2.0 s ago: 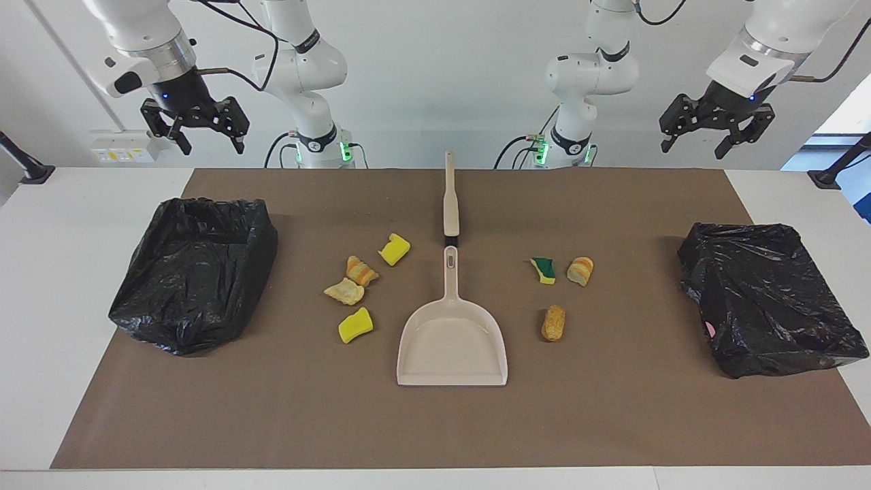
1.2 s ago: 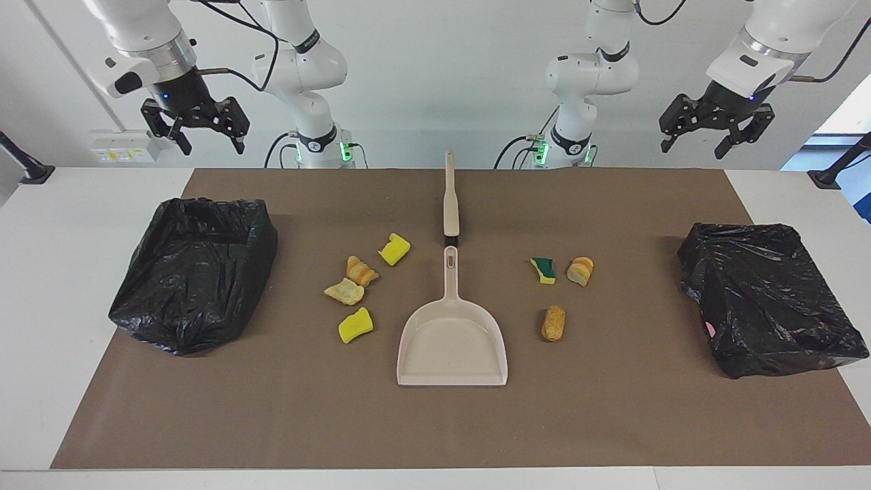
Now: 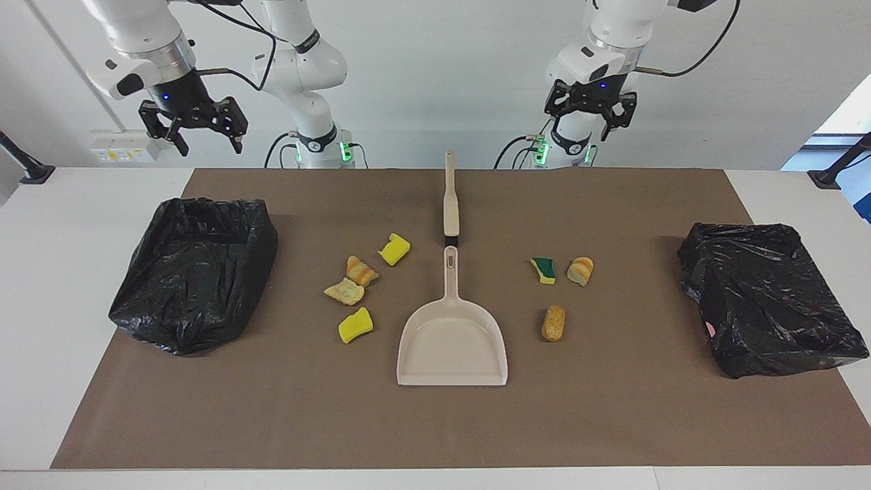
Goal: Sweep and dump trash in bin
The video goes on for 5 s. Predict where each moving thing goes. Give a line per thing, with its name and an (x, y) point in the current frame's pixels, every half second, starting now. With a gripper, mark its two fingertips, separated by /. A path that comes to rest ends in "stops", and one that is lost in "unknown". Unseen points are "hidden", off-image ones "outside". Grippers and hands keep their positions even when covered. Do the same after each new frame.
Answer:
beige hand brush: (450, 204) (450, 204) (450, 204) (450, 204) (450, 204) (450, 206) (478, 216) (544, 232) (603, 243) (617, 243) (612, 239)
robot's left gripper: (559, 130)/(603, 137) (488, 143)/(527, 148) (449, 160)/(484, 162) (437, 172)/(469, 174) (437, 175)/(467, 178) (448, 179)/(456, 180) (473, 185)/(482, 186) (529, 197)/(539, 196) (585, 211)/(594, 209) stops
robot's right gripper: (188, 153)/(238, 151) (187, 152)/(237, 150) (185, 151)/(234, 150) (186, 151)/(235, 149) (200, 153)/(249, 152) (248, 177)/(296, 176) (304, 215)/(349, 217) (361, 242)/(404, 247) (412, 257)/(451, 262) (434, 270)/(472, 269) (428, 279)/(465, 279)

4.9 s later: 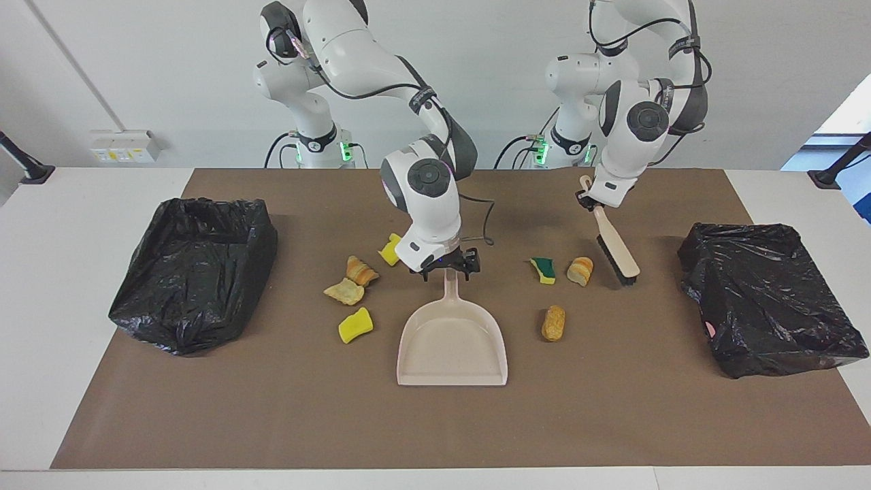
beige dustpan: (452, 335) (452, 335) (465, 335) (479, 324) (457, 299) (440, 276) (446, 263) (457, 259) stops
beige hand brush: (612, 240) (612, 238) (606, 236) (580, 232) (563, 240) (557, 242) (558, 243) (540, 246) (506, 240) (496, 233) (528, 247)
green and yellow sponge: (543, 270) (543, 270) (543, 270) (543, 270) (542, 270) (542, 271) (542, 271) (522, 270) (487, 260) (472, 252) (479, 253)
striped croissant piece: (580, 271) (580, 271) (580, 271) (576, 272) (563, 282) (558, 286) (557, 287) (534, 293) (501, 293) (483, 291) (483, 291)
robot's left gripper: (590, 209)/(600, 207) (590, 208)/(599, 206) (585, 207)/(594, 204) (556, 204)/(564, 200) (532, 215)/(540, 211) (530, 215)/(538, 212) (543, 215)/(552, 213) (527, 221)/(536, 220) (492, 212)/(501, 213) (485, 189)/(495, 191) (522, 208)/(532, 209)
robot's right gripper: (428, 278)/(466, 278) (437, 282)/(459, 281) (444, 282)/(456, 281) (443, 279)/(455, 273) (400, 260)/(410, 252) (383, 256)/(388, 245) (394, 247)/(397, 236) (407, 244)/(410, 234) stops

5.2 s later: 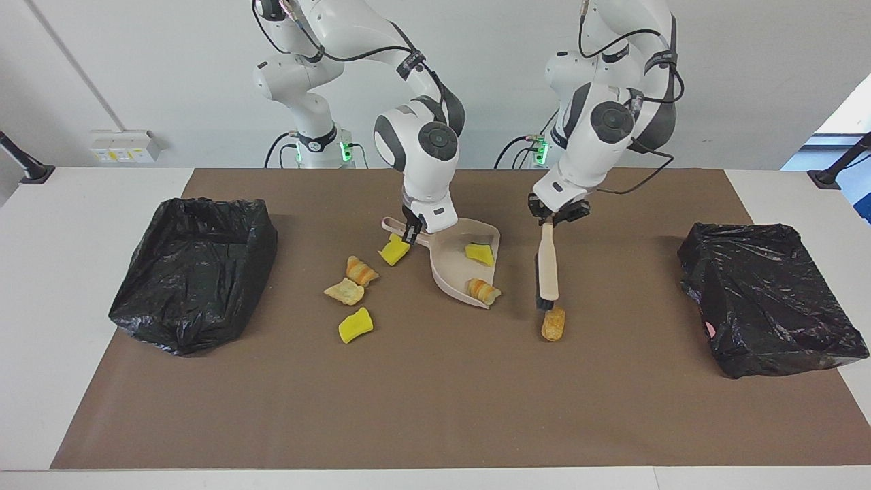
beige dustpan: (460, 259) (460, 259) (460, 259) (460, 259) (460, 259) (460, 260) (460, 260) (459, 263) (417, 265) (352, 264) (245, 259)
beige hand brush: (547, 260) (590, 306) (595, 328) (558, 308) (507, 268) (493, 257) (505, 245) (531, 222) (508, 205) (483, 191) (468, 188)
green and yellow sponge: (479, 253) (479, 254) (479, 255) (479, 254) (474, 247) (470, 240) (470, 241) (468, 244) (433, 245) (376, 243) (278, 236)
striped croissant piece: (483, 291) (482, 293) (482, 293) (481, 292) (464, 285) (459, 280) (459, 280) (456, 283) (409, 287) (338, 288) (226, 283)
golden oval bread roll: (553, 323) (553, 323) (551, 322) (537, 314) (486, 272) (474, 261) (475, 263) (474, 265) (432, 267) (367, 267) (260, 261)
robot's left gripper: (542, 224)/(552, 225) (593, 267)/(604, 270) (603, 291)/(613, 294) (568, 269)/(577, 274) (518, 230)/(527, 234) (498, 219)/(507, 222) (499, 208)/(509, 209) (519, 183)/(529, 183) (510, 174)/(520, 174) (472, 162)/(481, 162) (461, 164)/(470, 164)
robot's right gripper: (410, 242)/(414, 232) (410, 241)/(415, 231) (411, 240)/(415, 231) (411, 240)/(415, 231) (410, 240)/(415, 231) (410, 240)/(415, 231) (410, 240)/(415, 231) (408, 241)/(413, 232) (375, 242)/(382, 232) (294, 230)/(304, 220) (185, 222)/(197, 212)

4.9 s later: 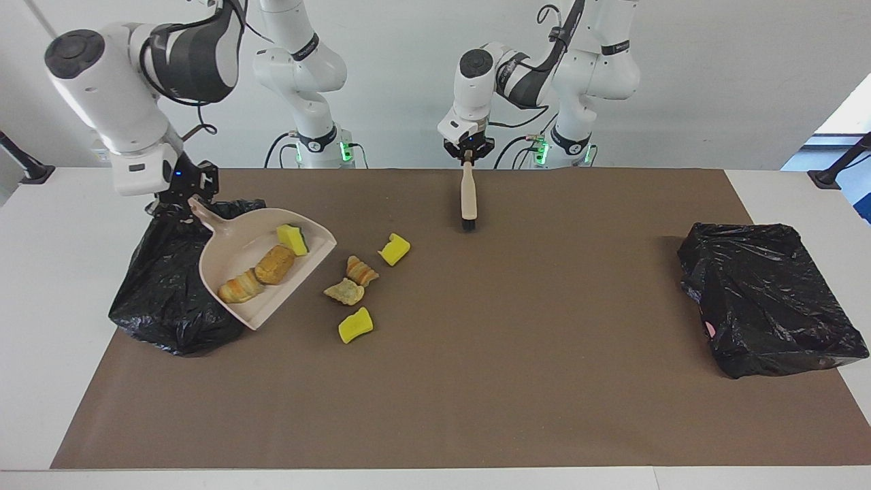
beige dustpan: (260, 261) (181, 248) (137, 256) (125, 264) (118, 261) (104, 234) (136, 222) (210, 233) (294, 240) (374, 263) (436, 293)
green and yellow sponge: (293, 238) (215, 228) (175, 237) (170, 246) (182, 253) (179, 256) hidden hidden (173, 257) stops
striped croissant piece: (241, 286) (160, 271) (126, 281) (149, 293) (178, 298) stops
golden oval bread roll: (275, 264) (196, 251) (163, 261) (181, 275) (204, 284) stops
robot's left gripper: (462, 164)/(470, 164) (460, 163)/(468, 163) (457, 162)/(467, 162) (453, 165)/(473, 165) (463, 180)/(496, 180) (518, 195)/(559, 198) (595, 188)/(642, 190) (638, 166)/(688, 169) (654, 166)/(704, 170) stops
robot's right gripper: (203, 224)/(215, 214) (120, 208)/(133, 198) (57, 213)/(71, 204) (55, 225)/(69, 215) (39, 219)/(53, 208) (31, 187)/(47, 178) (58, 145)/(77, 139) (167, 166)/(184, 162) (277, 173)/(293, 172) (370, 200)/(385, 201) (448, 231)/(461, 233)

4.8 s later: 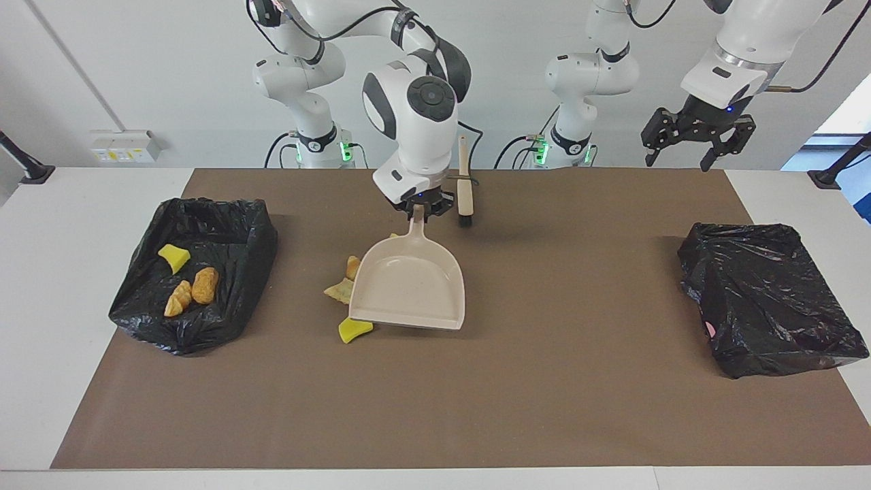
beige dustpan: (408, 279) (463, 308) (477, 317) stops
robot's left gripper: (652, 163)/(703, 167) (653, 162)/(704, 166) (657, 162)/(708, 166) (656, 162)/(707, 166) (653, 164)/(704, 167) (615, 194)/(665, 200) (544, 229)/(589, 236) (489, 253)/(529, 259) (477, 263)/(514, 270) (480, 271)/(501, 276) (490, 272)/(502, 276)
robot's right gripper: (410, 217)/(424, 219) (467, 249)/(480, 251) (481, 267)/(494, 268) (473, 265)/(502, 266) (449, 221)/(490, 222) (439, 151)/(477, 150) (444, 146)/(477, 148) (450, 149)/(482, 150) (450, 155)/(480, 155) (450, 156)/(478, 157) (460, 159)/(469, 159)

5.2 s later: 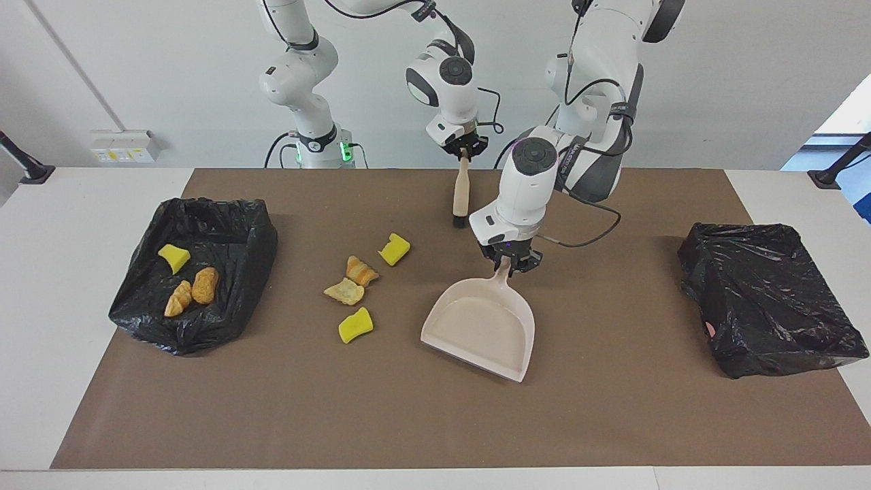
beige dustpan: (482, 320) (483, 317) (482, 307) (482, 292) (474, 263) (464, 243) (454, 232) stops
beige hand brush: (461, 186) (436, 182) (388, 196) (328, 237) (314, 282) (334, 293) (366, 274) (400, 246) (408, 223) (371, 217) (344, 222)
yellow sponge piece: (395, 249) (395, 249) (395, 249) (395, 249) (395, 249) (395, 249) (401, 242) (385, 225) stops
yellow sponge piece: (355, 325) (355, 325) (355, 325) (355, 325) (355, 325) (369, 316) (399, 297) (434, 269) (447, 256) stops
striped croissant piece: (361, 271) (361, 271) (361, 271) (361, 271) (361, 271) (363, 271) (377, 255) (370, 243) stops
pale bread piece: (344, 291) (344, 291) (344, 291) (344, 291) (344, 291) (355, 291) (384, 275) (417, 247) (430, 234) (425, 235) (418, 237)
robot's left gripper: (498, 270)/(510, 275) (510, 270)/(521, 276) (516, 263)/(526, 270) (526, 258)/(533, 268) (517, 236)/(522, 246) (506, 213)/(511, 221) (491, 201)/(497, 208) stops
robot's right gripper: (461, 159)/(469, 160) (445, 153)/(454, 154) (388, 153)/(398, 154) (319, 198)/(330, 198) (298, 248)/(309, 248) (315, 257)/(325, 255) (345, 241)/(355, 238) (382, 210)/(390, 206) (394, 187)/(402, 183) (361, 176)/(371, 174) (331, 183)/(340, 182)

